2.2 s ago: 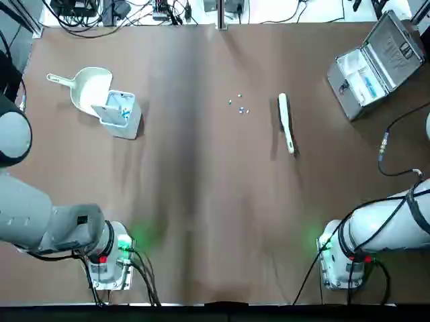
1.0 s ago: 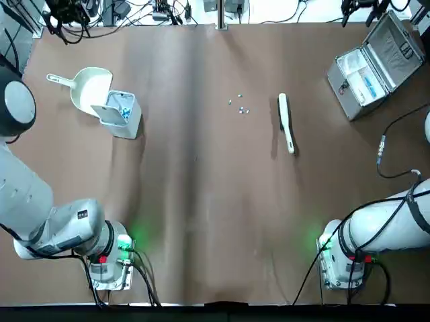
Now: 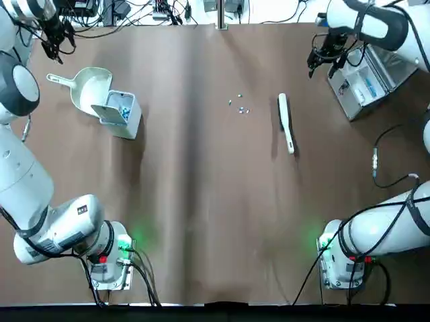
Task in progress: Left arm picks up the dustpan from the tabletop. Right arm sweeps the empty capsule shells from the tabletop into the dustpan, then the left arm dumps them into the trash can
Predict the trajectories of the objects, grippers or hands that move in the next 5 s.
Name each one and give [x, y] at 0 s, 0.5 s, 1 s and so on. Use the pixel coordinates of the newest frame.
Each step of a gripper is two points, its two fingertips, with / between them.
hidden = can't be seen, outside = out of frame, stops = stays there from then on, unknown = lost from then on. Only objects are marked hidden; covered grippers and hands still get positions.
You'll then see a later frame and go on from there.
pale green dustpan: [87, 89] [87, 89] [87, 89] [87, 89] [87, 89] [87, 89] [87, 90] [87, 89] [83, 82] [77, 65] [80, 45]
left gripper: [62, 64]/[75, 48] [57, 76]/[68, 59] [58, 84]/[69, 67] [60, 86]/[69, 69] [57, 88]/[66, 71] [58, 86]/[64, 73] [59, 84]/[63, 75] [59, 82]/[62, 76] [54, 75]/[57, 70] [46, 58]/[48, 53] [46, 40]/[49, 34]
right gripper: [310, 77]/[330, 78] [299, 95]/[319, 95] [290, 107]/[309, 105] [284, 116]/[302, 114] [282, 121]/[299, 118] [282, 124]/[298, 122] [282, 128]/[297, 126] [282, 131]/[297, 129] [282, 135]/[297, 132] [283, 139]/[297, 136] [283, 138]/[296, 136]

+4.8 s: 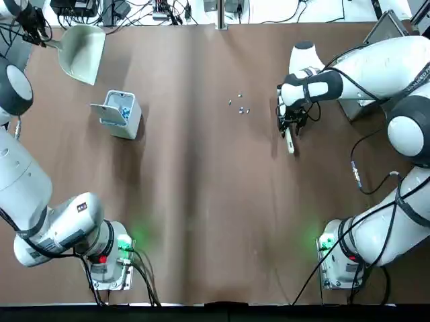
pale green dustpan: [77, 52] [83, 35] [108, 24] [141, 44] [164, 61] [183, 76] [194, 83] [199, 87] [202, 94] [208, 97] [211, 100]
white hand brush: [286, 123] [286, 123] [286, 123] [286, 123] [286, 123] [286, 123] [285, 123] [284, 123] [284, 118] [282, 102] [278, 96]
left gripper: [44, 46]/[47, 40] [48, 30]/[51, 23] [73, 22]/[75, 15] [107, 39]/[109, 32] [131, 55]/[133, 49] [153, 70]/[155, 64] [165, 78]/[166, 72] [170, 82]/[172, 76] [175, 88]/[177, 82] [180, 91]/[182, 85] [184, 95]/[186, 89]
right gripper: [283, 138]/[297, 135] [283, 139]/[295, 137] [285, 139]/[294, 137] [285, 140]/[294, 138] [285, 140]/[293, 138] [285, 140]/[293, 138] [286, 140]/[293, 138] [286, 140]/[293, 138] [285, 136]/[292, 133] [283, 120]/[291, 118] [278, 114]/[285, 112]

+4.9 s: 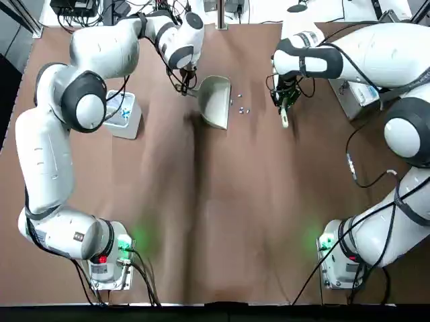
white hand brush: [279, 96] [269, 98] [261, 100] [256, 102] [256, 101] [258, 100] [256, 103] [251, 106] [245, 109] [240, 111] [234, 112]
right gripper: [280, 113]/[287, 112] [266, 115]/[273, 115] [259, 117]/[265, 117] [253, 119]/[260, 119] [252, 119]/[259, 119] [254, 118]/[261, 118] [252, 120]/[259, 120] [246, 124]/[253, 124] [240, 127]/[247, 127] [235, 129]/[242, 129] [229, 130]/[235, 131]

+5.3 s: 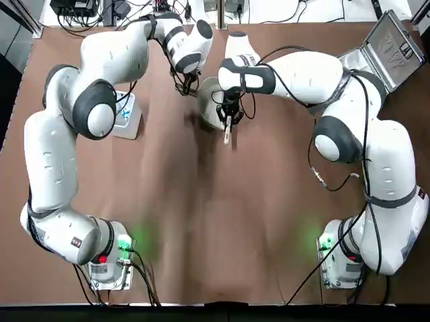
pale green dustpan: [210, 101] [210, 101] [210, 101] [210, 101] [209, 100] [211, 95] [213, 84] [209, 67] [199, 46] [172, 41] [145, 36]
white hand brush: [230, 113] [225, 115] [221, 115] [217, 111] [222, 103] [229, 88] [245, 64] [268, 47] [282, 54] [286, 81] [290, 108]
blue and white capsule shells: hidden hidden hidden hidden hidden [211, 101] [213, 87] [207, 70] [193, 53] [168, 48] [142, 43]
left gripper: [185, 95]/[187, 89] [185, 95]/[187, 89] [185, 95]/[187, 89] [185, 95]/[187, 89] [184, 94]/[186, 88] [184, 91]/[186, 85] [184, 82]/[185, 76] [179, 69]/[180, 62] [169, 51]/[168, 44] [142, 44]/[141, 37] [115, 37]/[115, 30]
right gripper: [224, 131]/[231, 131] [219, 132]/[226, 133] [214, 132]/[221, 134] [210, 128]/[217, 129] [215, 120]/[222, 121] [221, 105]/[228, 107] [235, 81]/[242, 83] [259, 65]/[266, 67] [278, 74]/[286, 74] [284, 100]/[292, 99] [290, 126]/[298, 124]

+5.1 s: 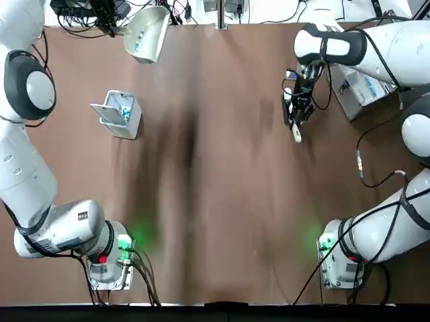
pale green dustpan: [142, 35] [118, 36] [112, 36] [107, 37] [107, 40] [107, 47] [106, 54] [106, 60] [107, 65] [109, 70] [108, 73]
white hand brush: [291, 112] [293, 126] [293, 129] [292, 132] [292, 134] stops
blue and white capsule shells: [138, 42] [116, 45] [110, 45] [105, 46] [104, 48] [105, 55] [103, 65] [102, 78] [106, 92] [120, 108] [125, 113]
left gripper: [112, 36]/[112, 29] [91, 37]/[90, 30] [84, 37]/[84, 29] [79, 35]/[79, 28] [79, 38]/[79, 30] [79, 44]/[80, 37] [75, 47]/[78, 40] [74, 43]/[77, 37] [75, 40]/[79, 34] [79, 39]/[84, 35] [78, 41]/[83, 37]
right gripper: [291, 129]/[298, 127] [293, 141]/[301, 139] [293, 145]/[301, 143] [292, 149]/[300, 147] [292, 151]/[300, 149] [291, 152]/[300, 150] [290, 147]/[300, 146] [287, 137]/[300, 136] [290, 113]/[306, 113] [315, 53]/[335, 54] outside

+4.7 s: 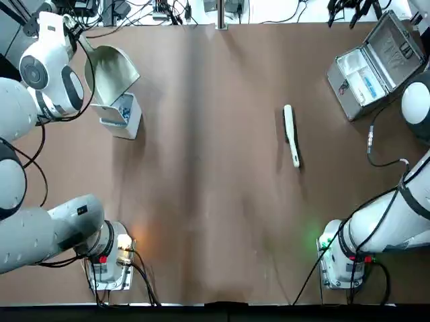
pale green dustpan: [108, 72] [108, 74] [105, 67] [100, 55] [95, 39] [89, 37] [86, 47] [86, 59] [85, 71] [82, 84] [81, 93]
left gripper: [78, 40]/[83, 36] [78, 42]/[83, 37] [73, 35]/[79, 30] [67, 26]/[72, 21] [63, 18]/[67, 12] [59, 28]/[61, 21] [56, 43]/[58, 36] [56, 54]/[58, 47] [56, 65]/[58, 59] [54, 79]/[56, 73] [52, 89]/[55, 83]

